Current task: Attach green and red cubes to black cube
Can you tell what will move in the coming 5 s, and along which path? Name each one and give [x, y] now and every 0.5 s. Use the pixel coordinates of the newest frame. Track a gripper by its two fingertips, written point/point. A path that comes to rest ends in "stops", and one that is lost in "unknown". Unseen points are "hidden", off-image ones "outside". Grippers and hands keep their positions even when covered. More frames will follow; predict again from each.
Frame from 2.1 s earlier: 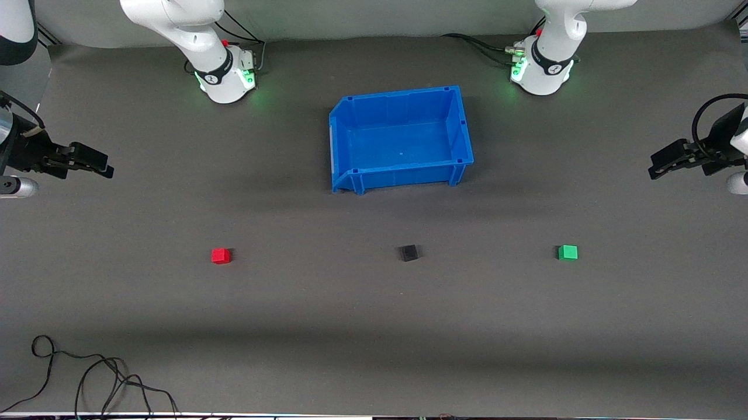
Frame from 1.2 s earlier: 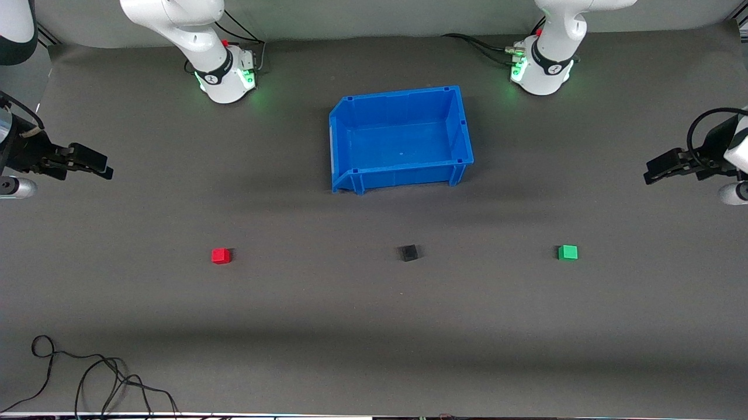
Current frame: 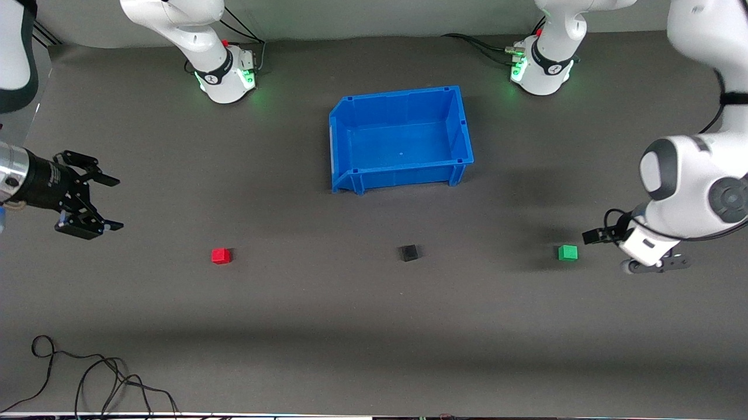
red cube: [221, 255] [221, 255] [221, 255] [221, 255] [221, 255] [221, 255] [230, 256] [254, 257] [277, 258] [310, 255] [349, 252]
green cube: [567, 252] [567, 252] [567, 252] [567, 252] [567, 252] [567, 253] [562, 256] [549, 261] [535, 266] [508, 265] [467, 260]
robot's left gripper: [586, 241]/[620, 237] [560, 252]/[592, 251] [553, 256]/[583, 256] [553, 254]/[576, 255] [555, 258]/[576, 259] [559, 260]/[572, 261] [556, 264]/[569, 262] [540, 272]/[551, 265] [538, 278]/[543, 266] [506, 272]/[507, 259] [470, 269]/[468, 255]
robot's right gripper: [117, 185]/[120, 226] [149, 207]/[146, 246] [190, 226]/[186, 259] [213, 234]/[210, 263] [220, 238]/[217, 266] [223, 245]/[221, 264] [222, 251]/[220, 263] [221, 256]/[219, 268] [262, 258]/[261, 272] [310, 251]/[309, 265] [355, 248]/[355, 261]

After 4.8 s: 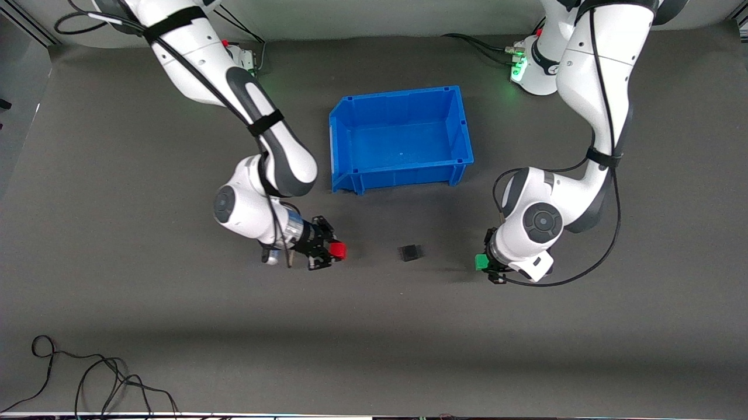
red cube: [337, 250] [367, 255] [385, 255] [392, 256] [395, 257] stops
green cube: [483, 261] [445, 258] [431, 252] [425, 249] stops
robot's left gripper: [485, 270]/[483, 257] [448, 266]/[445, 253] [431, 260]/[428, 247] [429, 257]/[426, 245] [426, 255]/[423, 243] [430, 258]/[426, 246] [427, 257]/[423, 245] [426, 257]/[422, 244] [431, 266]/[425, 243] [457, 267]/[455, 235] [536, 259]/[544, 223]
robot's right gripper: [339, 246]/[339, 259] [368, 253]/[369, 266] [385, 254]/[387, 266] [393, 256]/[394, 268] [394, 255]/[396, 267] [393, 252]/[395, 264] [395, 251]/[397, 263] [395, 246]/[397, 266] [380, 247]/[383, 277] [312, 237]/[323, 271] [240, 224]/[257, 256]

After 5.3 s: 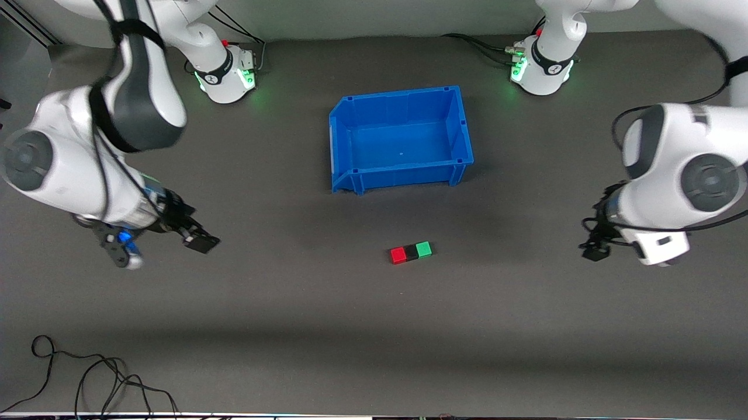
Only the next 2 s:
robot's left gripper: [584, 247]/[597, 210] [615, 228]/[637, 194] [643, 191]/[683, 173] [647, 167]/[698, 171] [647, 170]/[698, 175]
robot's right gripper: [191, 213]/[214, 241] [122, 189]/[156, 205] [74, 177]/[117, 181] [53, 168]/[99, 166] [54, 166]/[99, 165]

